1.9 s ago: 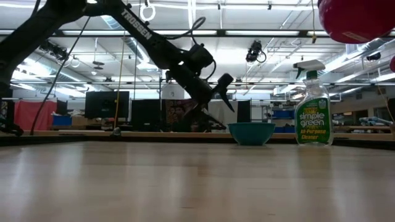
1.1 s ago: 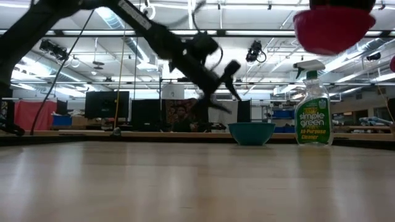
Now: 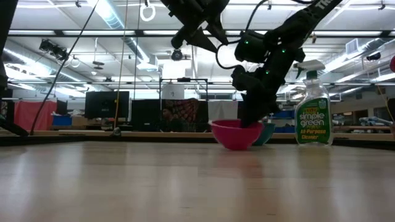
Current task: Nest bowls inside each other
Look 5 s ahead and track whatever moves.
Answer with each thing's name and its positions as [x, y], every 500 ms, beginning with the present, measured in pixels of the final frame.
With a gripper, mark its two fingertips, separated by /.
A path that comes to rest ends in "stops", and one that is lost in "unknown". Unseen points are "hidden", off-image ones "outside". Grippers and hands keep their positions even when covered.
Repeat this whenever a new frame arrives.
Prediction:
teal bowl: [251, 134] [251, 134] [251, 134] [252, 134] [260, 123] [288, 71] [368, 33] [394, 32] hidden hidden hidden
robot's left gripper: [217, 52]/[227, 45] [203, 54]/[212, 49] [197, 55]/[206, 52] [196, 56]/[205, 54] [194, 57]/[203, 55] [197, 55]/[205, 52] [198, 53]/[207, 50] [197, 55]/[206, 52] [200, 53]/[209, 50] [203, 53]/[212, 49] [202, 98]/[213, 86]
robot's right gripper: [242, 127]/[244, 128] [248, 99]/[252, 101] [249, 116]/[249, 113] [253, 135]/[252, 131] [255, 124]/[255, 124] [295, 52]/[293, 53] outside outside outside outside outside/[355, 1]

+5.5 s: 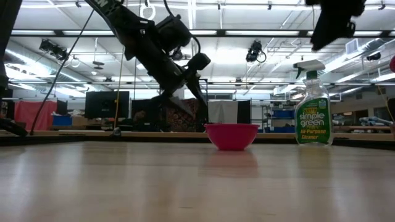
pink bowl: [232, 136] [232, 136] [232, 136] [237, 130] [252, 105] [331, 35] hidden hidden hidden hidden hidden
robot's left gripper: [195, 119]/[207, 108] [199, 118]/[211, 107] [172, 95]/[184, 89] [167, 92]/[178, 87] [168, 83]/[179, 76] [167, 74]/[178, 69] [169, 74]/[180, 68] [169, 74]/[181, 68] [169, 74]/[180, 69] [170, 73]/[181, 67] [161, 59]/[170, 53]
robot's right gripper: [313, 43]/[315, 50] [268, 99]/[275, 105] [242, 121]/[250, 127] [239, 142]/[242, 142] [247, 115]/[247, 116] [290, 52]/[289, 54] outside outside outside outside [359, 24]/[353, 35]

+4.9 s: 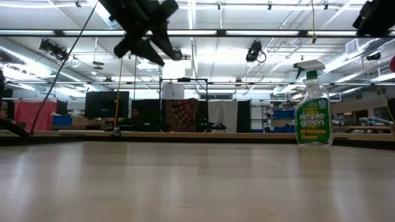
robot's left gripper: [166, 66]/[176, 60] [151, 59]/[156, 52] [130, 79]/[133, 74] [118, 89]/[118, 89] [107, 90]/[107, 90] [104, 93]/[104, 93] stops
robot's right gripper: [371, 25]/[361, 36] [333, 43]/[332, 51] [309, 73]/[309, 79] [309, 53]/[308, 59] [311, 32]/[310, 39] [310, 52]/[310, 57] [317, 80]/[317, 82] [318, 85]/[318, 86] stops

